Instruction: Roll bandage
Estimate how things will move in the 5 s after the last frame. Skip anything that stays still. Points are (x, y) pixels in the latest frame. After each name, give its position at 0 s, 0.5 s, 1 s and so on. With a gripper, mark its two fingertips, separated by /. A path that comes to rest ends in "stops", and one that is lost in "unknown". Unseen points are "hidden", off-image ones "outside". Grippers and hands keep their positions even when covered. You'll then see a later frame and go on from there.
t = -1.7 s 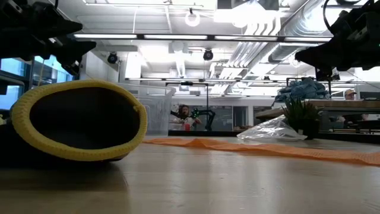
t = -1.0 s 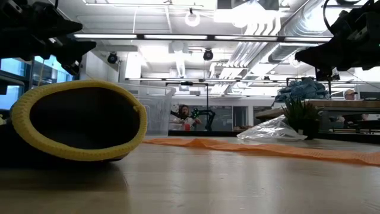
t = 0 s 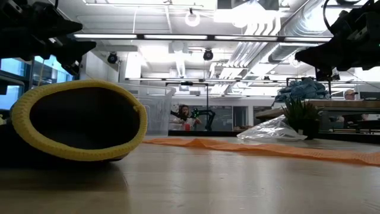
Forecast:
robot's left gripper: (91, 30)/(76, 12) (91, 30)/(76, 12) (91, 30)/(76, 12) (91, 30)/(76, 12) (91, 30)/(76, 12) (91, 30)/(76, 12) (92, 14)/outside outside (118, 21)/outside (128, 44)/(130, 23) (128, 44)/(130, 23)
robot's right gripper: (295, 57)/(295, 57) (295, 57)/(295, 57) (295, 57)/(295, 57) (295, 57)/(295, 57) (295, 32)/(295, 32) outside outside outside outside outside outside

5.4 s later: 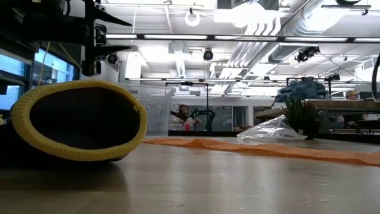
orange bandage: (279, 150) (279, 150) (279, 150) (279, 150) (279, 150) (278, 150) (271, 151) (263, 148) (255, 145) (248, 144) (250, 144)
robot's left gripper: (128, 34)/(129, 12) (131, 47)/(133, 27) (132, 50)/(135, 30) (132, 55)/(136, 36) (145, 92)/(148, 80) (176, 130)/(178, 127) (130, 136)/(130, 136) (84, 132)/(84, 132) (67, 130)/(67, 130) stops
robot's right gripper: outside outside outside outside outside outside outside outside (348, 137)/(348, 137) (316, 115)/(316, 115) (332, 108)/(332, 108)

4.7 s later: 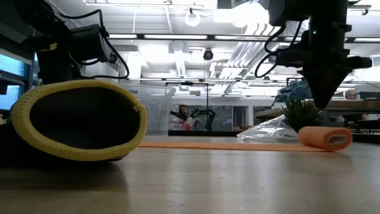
robot's left gripper: (66, 130)/(66, 130) (67, 130)/(67, 130) (79, 112)/(84, 109) (53, 118)/(57, 116) (59, 119)/(59, 119) (51, 128)/(51, 128) (67, 110)/(67, 110) (65, 120)/(65, 120) (65, 126)/(65, 126) (55, 130)/(55, 130) (47, 125)/(47, 125)
robot's right gripper: (320, 107)/(321, 107) (335, 111)/(335, 111) (333, 111)/(333, 111) (328, 111)/(328, 111) (326, 111)/(326, 111) stops

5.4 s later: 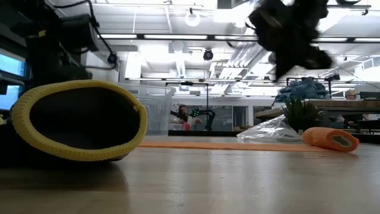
robot's left gripper: (58, 115)/(58, 115) (67, 112)/(67, 112) (76, 121)/(76, 121) (76, 131)/(76, 131) (63, 126)/(63, 126) (76, 110)/(76, 110) (77, 119)/(77, 119) (77, 124)/(77, 124) (68, 131)/(68, 131) (55, 127)/(55, 127) (49, 121)/(49, 121)
robot's right gripper: (267, 82)/(267, 82) (158, 111)/(158, 111) (145, 146)/(145, 146) (148, 149)/(148, 149) (157, 151)/(157, 151) (146, 134)/(146, 134) (158, 106)/(158, 106) (206, 77)/(206, 77) (270, 57)/(270, 57) (317, 74)/(317, 74) outside

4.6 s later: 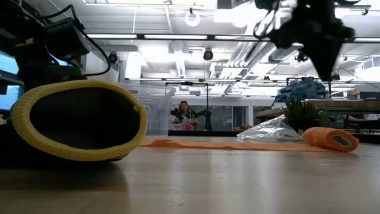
orange bandage: (251, 144) (251, 144) (251, 144) (251, 144) (243, 144) (227, 144) (227, 144) (238, 144) (238, 144) (235, 144) (233, 144)
robot's left gripper: (56, 123)/(56, 123) (55, 119)/(55, 119) (48, 123)/(48, 123) (36, 130)/(36, 130) (28, 133)/(28, 133) (23, 133)/(23, 133) (14, 135)/(14, 135) (16, 135)/(16, 135) stops
robot's right gripper: (329, 83)/(329, 83) outside outside (359, 143)/(359, 143) (335, 145)/(335, 145) (308, 127)/(308, 127) (280, 112)/(280, 112) (336, 128)/(336, 128) (313, 141)/(313, 141) (281, 122)/(281, 122) (297, 108)/(297, 108)

